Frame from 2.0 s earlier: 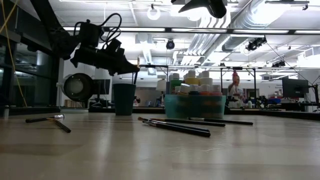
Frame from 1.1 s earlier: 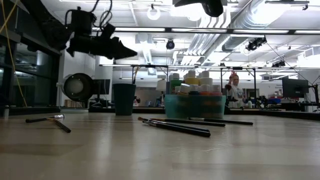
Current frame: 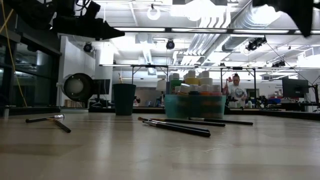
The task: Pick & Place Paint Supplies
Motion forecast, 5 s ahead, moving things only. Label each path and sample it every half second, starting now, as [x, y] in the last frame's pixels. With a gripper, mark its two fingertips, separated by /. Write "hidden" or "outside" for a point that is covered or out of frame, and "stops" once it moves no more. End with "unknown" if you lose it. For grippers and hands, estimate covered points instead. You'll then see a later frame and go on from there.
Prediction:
robot's right gripper: [313, 38]/outside outside outside outside outside outside outside outside outside outside outside

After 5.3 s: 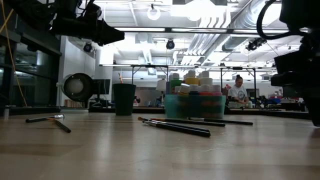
thin black paintbrush: hidden hidden hidden hidden [234, 74] [167, 27] [165, 21] [163, 15] [160, 12] [157, 25] [147, 40]
robot's left gripper: [125, 38]/[125, 35] [125, 39]/[125, 35] [125, 41]/[125, 37] [124, 41]/[125, 38] [126, 37]/[125, 33] [132, 9]/[128, 5] [148, 6]/outside [164, 6]/outside [164, 4]/[164, 1] [163, 12]/[163, 11] [145, 42]/[146, 42]
robot's right gripper: outside outside outside [316, 122]/[316, 122] [204, 52]/[204, 53] [159, 3]/[159, 3] outside outside outside outside outside/[162, 2]

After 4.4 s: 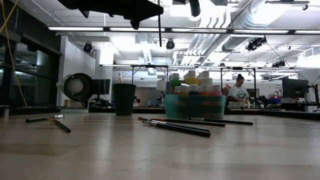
thin black paintbrush: [159, 21] [149, 37] [139, 52] [129, 67] [127, 88] [126, 96] stops
robot's left gripper: [163, 9]/[163, 9] [148, 38]/[148, 38] [140, 48]/[140, 48] [134, 58]/[135, 58] [131, 64]/[133, 63] [127, 41]/[128, 39] [124, 40]/[125, 37] [123, 41]/[125, 38] stops
robot's right gripper: outside outside/[162, 1] outside/[163, 4] outside/[163, 4] outside/[163, 5] [174, 24]/[183, 36] [177, 71]/[189, 79] [184, 96]/[195, 98] [183, 112]/[195, 112] [184, 122]/[192, 121] [184, 126]/[186, 125]

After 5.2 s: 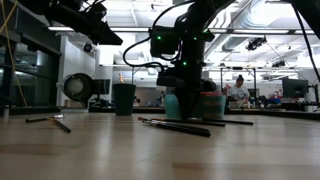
black paintbrush with silver ferrule: [220, 121] [197, 104] [172, 72] [145, 31] [125, 9] [122, 4] [122, 4] [121, 37] [123, 59] [124, 67] [125, 67]
robot's left gripper: [122, 44]/[123, 42] [121, 46]/[123, 44] [123, 41]/[123, 38] [124, 24]/[120, 11] [126, 14]/outside [125, 8]/[124, 3] [125, 6]/[124, 6] [123, 36]/[123, 35] [128, 58]/[128, 58] [128, 67]/[128, 67] [125, 70]/[128, 69]
robot's right gripper: [184, 127]/[185, 127] [171, 113]/[172, 113] [143, 64]/[143, 64] [133, 18]/[133, 18] outside outside outside outside outside outside outside

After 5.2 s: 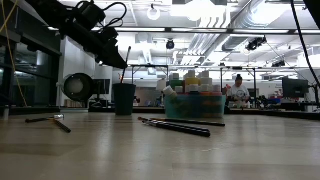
black paintbrush with silver ferrule: [125, 67] [124, 91] stops
long black paintbrush: [187, 122] [187, 122] [187, 122] [187, 122] [187, 122] [187, 122] [187, 122] [187, 122] [187, 122] [189, 119] [175, 93]
black paintbrush with orange bristles: [174, 125] [174, 125] [174, 125] [174, 125] [173, 125] [167, 125] [162, 125] [159, 125] stops
robot's left gripper: [124, 69]/[128, 67] [121, 71]/[127, 68] [124, 65]/[127, 60] [118, 37]/[119, 31] [113, 39]/[114, 34] [113, 41]/[112, 37] [112, 42]/[112, 37] [112, 43]/[112, 39] stops
robot's right gripper: outside outside outside/[158, 4] [150, 25]/[163, 32] [147, 72]/[159, 75] [146, 101]/[154, 103] [147, 115]/[154, 114] [146, 123]/[154, 122] [152, 126]/[154, 126] [151, 125]/[151, 125] [141, 90]/[141, 90]

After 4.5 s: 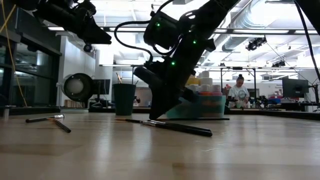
long black paintbrush: [189, 119] [174, 91] [158, 64] [147, 43] [140, 31] [140, 30] [137, 35] [132, 43] [127, 50] [125, 61] [123, 77]
robot's left gripper: [112, 44]/[112, 39] [111, 44]/[111, 40] [112, 42]/[111, 37] [123, 24]/[117, 16] [137, 28]/[135, 13] [142, 25]/[140, 13] [141, 18]/[141, 16] [141, 21]/[141, 21] [130, 42]/[130, 42] [130, 57]/[130, 57] [128, 62]/[130, 59]
robot's right gripper: [150, 122]/[150, 122] [140, 86]/[140, 86] [139, 39]/[139, 39] [138, 11]/[138, 11] [136, 3]/[136, 3] [135, 1]/[135, 2] [135, 2]/[135, 2] [134, 1]/[135, 5] outside/[144, 4] outside/[146, 3] outside/[147, 8]

